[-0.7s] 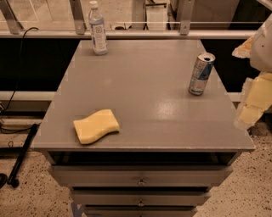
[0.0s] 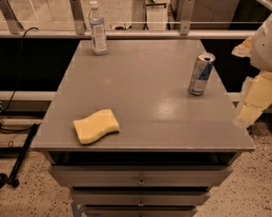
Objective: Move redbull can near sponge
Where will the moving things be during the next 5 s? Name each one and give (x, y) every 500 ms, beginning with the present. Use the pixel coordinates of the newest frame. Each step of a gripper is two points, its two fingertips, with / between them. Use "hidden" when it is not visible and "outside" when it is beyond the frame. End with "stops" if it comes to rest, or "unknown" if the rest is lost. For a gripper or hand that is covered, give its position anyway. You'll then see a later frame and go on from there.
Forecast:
Red Bull can: (201, 74) (201, 74) (201, 74) (201, 74) (201, 74) (202, 72) (202, 71) (197, 74) (185, 80) (164, 85) (149, 87)
white gripper with yellow fingers: (238, 124)/(234, 52) (232, 104)/(237, 47) (221, 95)/(229, 49) (207, 90)/(216, 55) (194, 86)/(202, 61) (193, 79)/(199, 62) (192, 73)/(196, 63) (187, 76)/(191, 65) (175, 82)/(179, 71) (154, 88)/(159, 76) (139, 90)/(143, 78)

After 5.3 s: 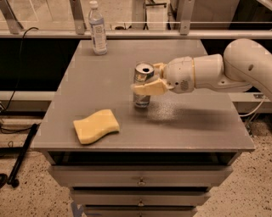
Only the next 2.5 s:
Red Bull can: (143, 85) (137, 90) (133, 92) stops
white gripper with yellow fingers: (133, 89)/(137, 76) (127, 94)/(132, 81) (123, 96)/(127, 84) (123, 99)/(128, 82) (130, 104)/(137, 75) (137, 108)/(145, 68)

